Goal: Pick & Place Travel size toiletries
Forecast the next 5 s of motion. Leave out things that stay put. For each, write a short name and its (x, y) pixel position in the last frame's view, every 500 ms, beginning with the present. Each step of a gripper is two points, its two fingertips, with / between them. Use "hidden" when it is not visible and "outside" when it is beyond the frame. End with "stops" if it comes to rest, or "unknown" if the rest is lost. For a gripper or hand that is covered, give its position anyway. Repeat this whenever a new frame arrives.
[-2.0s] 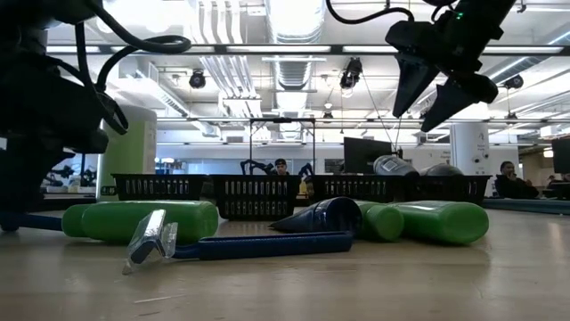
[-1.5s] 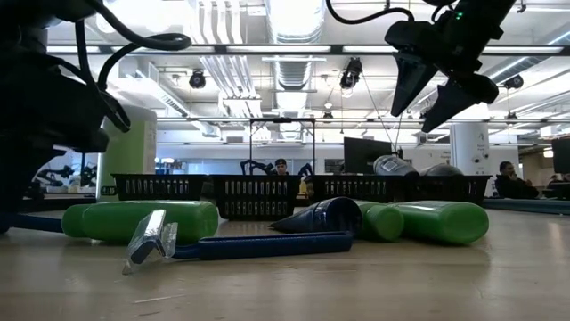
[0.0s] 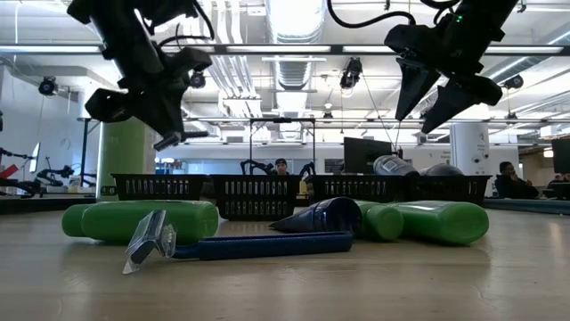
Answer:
blue disposable razor: (181, 139) (181, 149) (182, 150) (182, 156) (177, 167) (165, 195) hidden hidden hidden hidden hidden
robot's left gripper: (177, 142)/(181, 140) (178, 155)/(183, 152) (180, 154)/(184, 152) (181, 157)/(185, 155) (172, 167)/(177, 165) (159, 187)/(167, 184) (190, 152)/(200, 142) (192, 118)/(185, 105) (190, 144)/(183, 130) (234, 139)/(224, 110) (238, 192)/(238, 184)
robot's right gripper: (397, 120)/(422, 132) (400, 124)/(425, 136) (402, 125)/(424, 136) (401, 125)/(425, 136) (403, 129)/(429, 141) (404, 130)/(428, 140) (405, 130)/(427, 140) (400, 103)/(419, 127) (456, 102)/(479, 132) (555, 106)/(542, 135) (556, 102)/(539, 126)

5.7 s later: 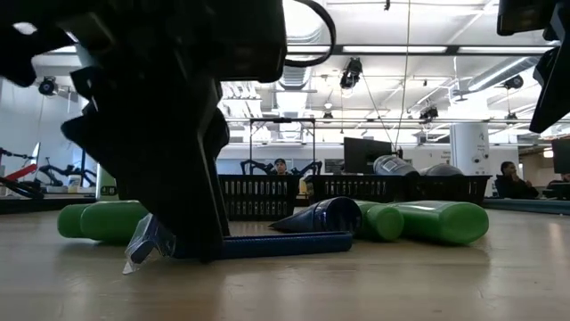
blue disposable razor: (237, 243) (249, 236) (222, 168) (185, 85) hidden hidden hidden hidden hidden hidden hidden
robot's left gripper: (221, 248)/(216, 256) (229, 244)/(228, 248) (235, 184)/(235, 184) (186, 88)/(189, 86) (172, 171)/(175, 170) (161, 180)/(182, 173) (211, 126)/(231, 111) (186, 180)/(205, 158) (149, 182)/(145, 181) (145, 205)/(154, 211) (142, 235)/(150, 240)
robot's right gripper: (546, 110)/(536, 131) (546, 111)/(539, 131) (553, 113)/(546, 131) (515, 114)/(527, 128) (512, 113)/(526, 128) (512, 112)/(527, 129) (530, 116)/(539, 133) (527, 114)/(538, 133) (529, 116)/(537, 133) (526, 115)/(535, 133) (527, 122)/(537, 136)

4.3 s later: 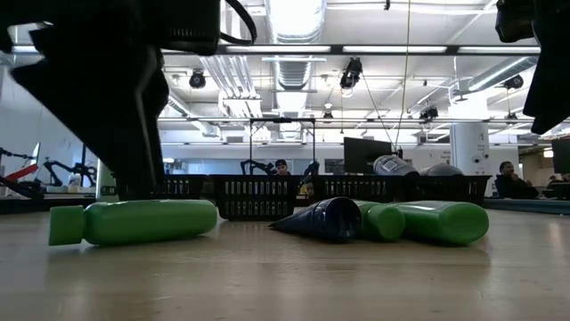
green travel bottle: (134, 223) (134, 223) (188, 177) (251, 148) hidden hidden hidden hidden hidden hidden hidden
green travel bottle: (429, 221) (429, 221) (429, 221) (429, 221) (429, 221) (429, 221) (429, 221) (429, 221) (429, 221) (431, 221) (429, 203)
robot's left gripper: (159, 180)/(151, 187) (138, 235)/(154, 238) (167, 227)/(174, 229) (259, 136)/(277, 126) (256, 172)/(278, 163) (261, 157)/(293, 144) (275, 99)/(303, 67) (239, 96)/(260, 58) (219, 99)/(213, 80) (176, 93)/(165, 72) (166, 99)/(160, 81)
robot's right gripper: (528, 115)/(537, 133) (527, 119)/(536, 135) (527, 122)/(536, 136) (526, 121)/(538, 137) (525, 121)/(540, 137) (528, 122)/(540, 137) (539, 101)/(551, 133) (539, 111)/(560, 159) (422, 148)/(470, 181) (408, 201)/(466, 215) (424, 240)/(456, 238)

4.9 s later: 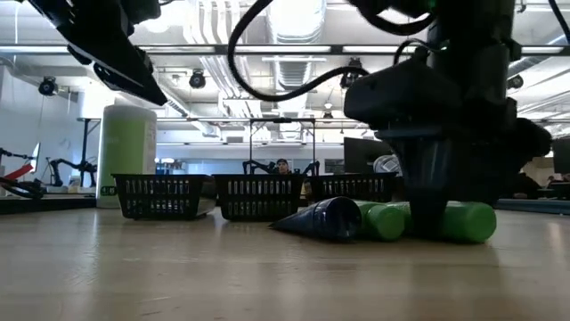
green travel bottle: (436, 220) (403, 136) (364, 89) (324, 41) (306, 21) (301, 23) (293, 41) (255, 122) (252, 149) (245, 150) (242, 154)
robot's left gripper: (165, 99)/(156, 81) (176, 97)/(167, 77) (228, 25)/(208, 25) (277, 15)/(261, 29) (304, 22)/(288, 36) (300, 29)/(291, 37) (287, 59)/(280, 67) (254, 120)/(248, 126) (255, 144)/(246, 153) (242, 143)/(252, 136) (235, 160)/(247, 152)
robot's right gripper: (423, 247)/(462, 247) (400, 142)/(410, 148) (330, 4)/(338, 28) (306, 9)/(313, 31) (302, 5)/(308, 26) (300, 5)/(307, 29) outside/(311, 44) (339, 8)/(368, 49) (356, 2)/(386, 42) (352, 28)/(386, 62) (351, 29)/(385, 62)

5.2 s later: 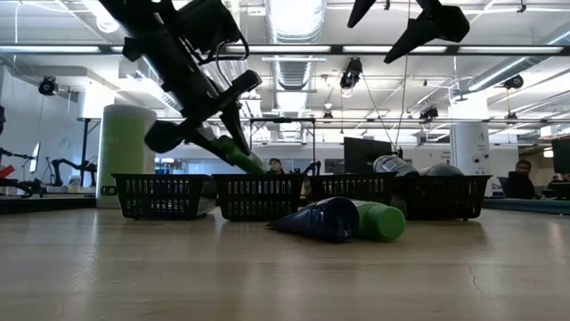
dark toiletry tube: hidden hidden hidden hidden hidden hidden hidden hidden hidden (441, 141) (354, 135)
robot's left gripper: (235, 162)/(247, 154) (238, 173)/(256, 160) (250, 155)/(272, 135) (267, 116)/(251, 102) (245, 132)/(230, 117) (243, 133)/(228, 118) (235, 140)/(220, 125) (232, 144)/(216, 130) (231, 145)/(214, 131) (223, 117)/(207, 94) (217, 13)/outside
robot's right gripper: (351, 29)/(385, 62) (350, 29)/(384, 62) (352, 28)/(386, 62) (362, 61)/(402, 97) (463, 101)/(534, 128) outside outside outside outside (422, 149)/(427, 152) (339, 144)/(342, 146)

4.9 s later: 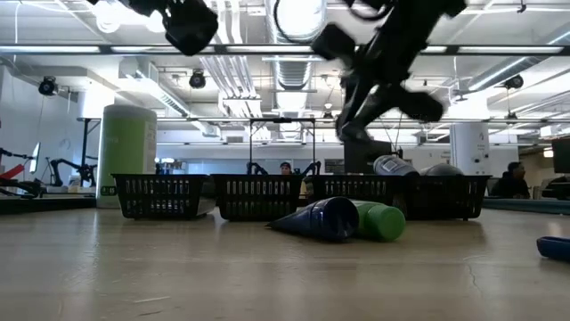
blue disposable razor: (556, 249) (556, 249) (556, 249) (556, 249) (556, 249) (556, 249) (556, 249) (483, 179) (410, 108) (337, 38) (339, 31)
robot's left gripper: (216, 22)/outside (215, 17)/outside (214, 18)/outside (214, 19)/outside (214, 22)/outside (206, 42)/(182, 10) (206, 43)/(182, 12) (206, 44)/(181, 12) (223, 18)/outside (266, 17)/(241, 17) (305, 17)/(284, 25)
robot's right gripper: (342, 133)/(345, 135) (332, 168)/(346, 175) (322, 148)/(351, 162) (357, 127)/(397, 150) (488, 105)/(549, 150) outside outside outside (420, 47)/(420, 50) (337, 39)/(338, 41) (341, 27)/(341, 30)

